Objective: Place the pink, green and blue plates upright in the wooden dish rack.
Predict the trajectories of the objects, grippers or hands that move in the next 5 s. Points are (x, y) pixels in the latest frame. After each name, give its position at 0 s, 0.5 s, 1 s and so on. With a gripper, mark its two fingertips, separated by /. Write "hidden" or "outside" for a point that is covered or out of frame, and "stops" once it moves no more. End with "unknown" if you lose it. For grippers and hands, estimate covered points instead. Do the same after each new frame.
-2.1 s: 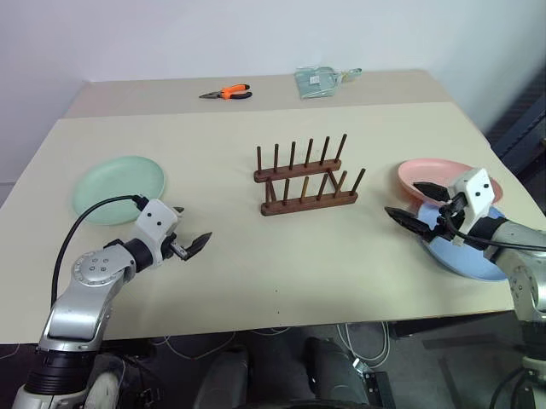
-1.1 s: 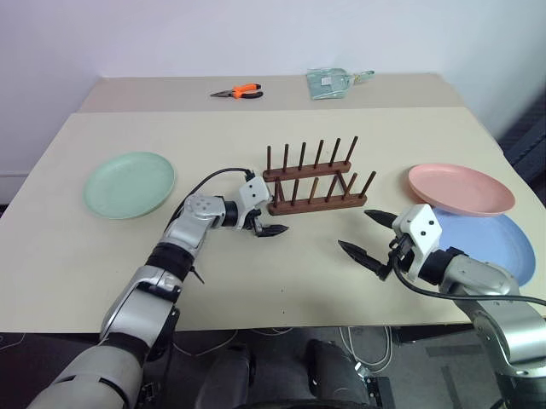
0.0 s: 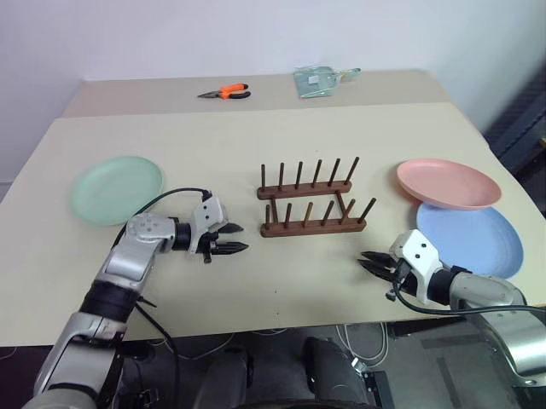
wooden dish rack: (313, 200) (321, 188) (319, 178) (319, 178) (319, 178) (319, 178) (319, 178) (319, 178) (319, 178) (317, 178) (313, 177)
pink plate: (449, 183) (456, 187) (456, 187) (457, 178) (447, 133) (398, 99) (385, 125) (372, 151) (373, 152) (370, 151) (365, 150)
green plate: (116, 190) (127, 186) (125, 187) (125, 187) (125, 187) (125, 186) (125, 186) (125, 186) (136, 175) (207, 133) (282, 97)
left gripper: (249, 246)/(244, 228) (287, 228)/(280, 217) (284, 224)/(276, 215) (304, 247)/(298, 235) (297, 245)/(291, 233) (294, 241)/(288, 229) (194, 222)/(189, 210) (94, 202)/(90, 190) (126, 207)/(117, 200) (177, 147)/(169, 145) (213, 107)/(205, 100)
right gripper: (357, 260)/(361, 253) (350, 222)/(357, 218) (380, 212)/(391, 197) (446, 210)/(460, 187) (439, 164)/(447, 159) (392, 118)/(401, 116) (351, 138)/(368, 112) (309, 159)/(336, 108) (289, 182)/(312, 133) (282, 177)/(296, 141) (284, 143)/(293, 140)

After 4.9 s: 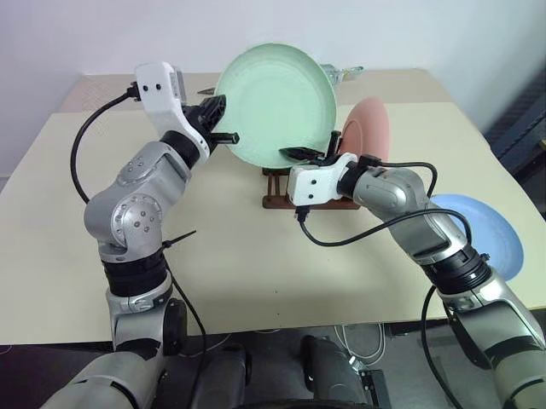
green plate: (275, 106) (311, 65) (338, 120) (323, 143) (324, 148) stops
blue plate: (471, 238) (473, 239) (473, 238) (473, 238) (481, 166) (491, 76) (432, 4) (294, 106) (285, 124) (280, 138) (278, 147)
left gripper: (224, 103)/(224, 95) (170, 122)/(131, 118) (267, 221)/(247, 198) (279, 231)/(259, 205) (282, 236)/(263, 209) (284, 238)/(266, 211) (280, 237)/(262, 210) (235, 229)/(216, 208) stops
right gripper: (279, 151)/(286, 148) (303, 112)/(322, 108) (328, 124)/(338, 125) (333, 108)/(365, 97) (405, 56)/(437, 43) (445, 27)/(471, 20) (433, 0)/(446, 0) (293, 68)/(301, 66) (280, 85)/(288, 83) (275, 93)/(283, 91) (283, 44)/(309, 40)

